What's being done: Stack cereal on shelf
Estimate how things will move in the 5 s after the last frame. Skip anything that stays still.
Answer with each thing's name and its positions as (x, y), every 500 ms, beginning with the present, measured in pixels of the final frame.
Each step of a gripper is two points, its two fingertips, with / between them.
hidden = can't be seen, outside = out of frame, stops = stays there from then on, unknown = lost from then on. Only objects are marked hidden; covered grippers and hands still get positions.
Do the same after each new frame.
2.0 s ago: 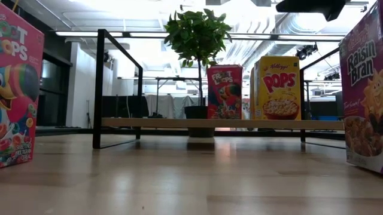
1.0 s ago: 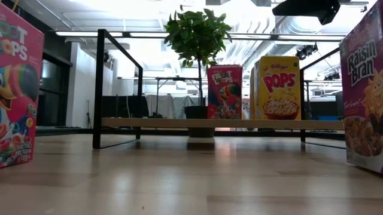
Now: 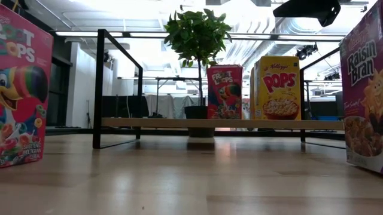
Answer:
red Froot Loops cereal box: (18, 89) (18, 89) (32, 83) (102, 54) (171, 25) (204, 43) (211, 76) (219, 83) (222, 86) (222, 89) (221, 89)
robot's left gripper: outside (51, 26)/outside (47, 47)/outside (67, 16)/(30, 32) outside (196, 32)/(193, 29) (202, 76)/(200, 76) (208, 75)/(208, 75) (215, 72)/(215, 72) (214, 63)/(214, 62) (197, 32)/(198, 26)

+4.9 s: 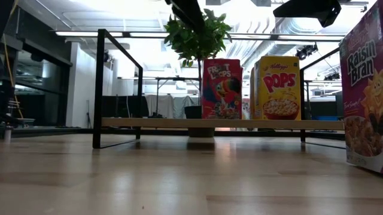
red Froot Loops cereal box: (221, 89) (221, 89) (221, 89) (221, 89) (225, 89) (229, 89) stops
robot's left gripper: (203, 36)/(204, 31) (186, 48)/(186, 48) (186, 85)/(186, 85) (194, 86)/(194, 86) (200, 82)/(200, 82) (208, 76)/(208, 76) (172, 45)/(172, 45) outside outside outside outside

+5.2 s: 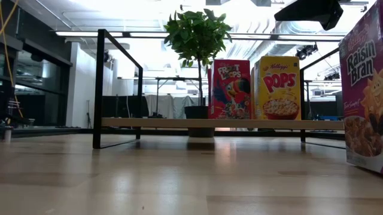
purple Raisin Bran cereal box: hidden hidden hidden hidden hidden hidden hidden hidden hidden (165, 38) (171, 77)
robot's left gripper: outside outside outside outside outside outside outside outside outside (172, 40)/(170, 37) (175, 84)/(173, 83)

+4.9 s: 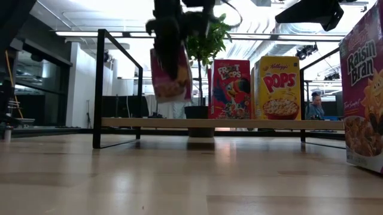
purple Raisin Bran cereal box: (171, 74) (172, 87) (167, 86) (170, 89) (173, 91) stops
robot's left gripper: (175, 77)/(173, 76) (174, 90)/(173, 90) (169, 90)/(167, 90) (170, 90)/(168, 90) (170, 90)/(167, 89) (170, 80)/(169, 78) (167, 44)/(166, 35) outside outside outside outside
robot's right gripper: outside/(275, 19) outside/(275, 19) outside/(275, 19) outside/(275, 19) outside/(275, 19) outside/(275, 19) outside/(276, 20) outside/(276, 20) outside outside outside

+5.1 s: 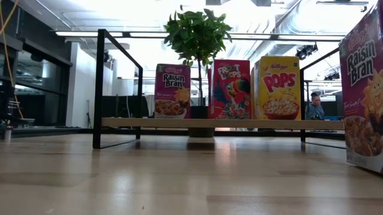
purple Raisin Bran cereal box: (371, 91) (371, 91) (371, 91) (371, 91) (369, 90) (364, 89) (362, 90) (371, 93) (379, 96) (373, 93) (372, 92)
robot's right gripper: outside outside outside outside outside/(362, 16) outside/(338, 18) outside/(327, 27) outside/(340, 22) outside/(379, 12) outside outside

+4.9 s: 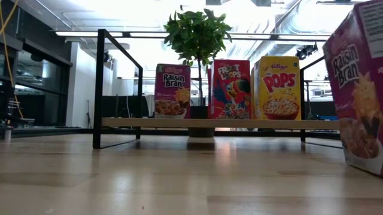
purple Raisin Bran cereal box: (364, 89) (373, 92) (372, 91) (372, 91) (370, 90) (371, 91) (370, 91) (370, 91) (370, 91) (371, 91) (375, 95)
robot's right gripper: outside outside outside outside outside outside outside outside outside (341, 41)/outside (344, 95)/outside

